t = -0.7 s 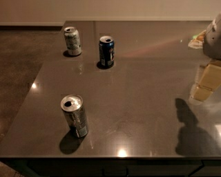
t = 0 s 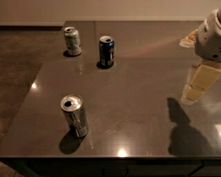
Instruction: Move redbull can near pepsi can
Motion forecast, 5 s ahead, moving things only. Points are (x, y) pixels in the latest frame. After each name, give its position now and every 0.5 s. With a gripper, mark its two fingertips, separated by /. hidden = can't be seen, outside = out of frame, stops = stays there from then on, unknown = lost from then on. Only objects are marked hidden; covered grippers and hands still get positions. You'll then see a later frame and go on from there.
slim silver Red Bull can: (75, 116) (75, 116) (75, 116) (75, 116) (75, 116) (75, 116) (75, 116) (75, 115) (75, 114) (78, 106) (86, 93)
robot gripper with yellow fingers: (185, 102)/(181, 44) (164, 105)/(158, 47) (143, 112)/(135, 55) (126, 121)/(119, 64) (111, 129)/(105, 71) (97, 136)/(93, 77) (83, 143)/(81, 82) (76, 140)/(77, 87) (70, 123)/(74, 96) (73, 113)/(79, 90) (81, 99)/(88, 78)

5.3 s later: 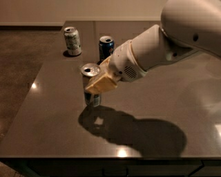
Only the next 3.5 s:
slim silver Red Bull can: (92, 85) (102, 71) (105, 64) (105, 61) (105, 60) (108, 59) (109, 59) (110, 60)
robot gripper with yellow fingers: (86, 89)/(94, 70) (96, 74)/(103, 59) (99, 66)/(106, 53) (99, 61)/(105, 51) (98, 60)/(105, 50) (101, 59)/(108, 49) (101, 63)/(109, 46) (99, 67)/(109, 44)

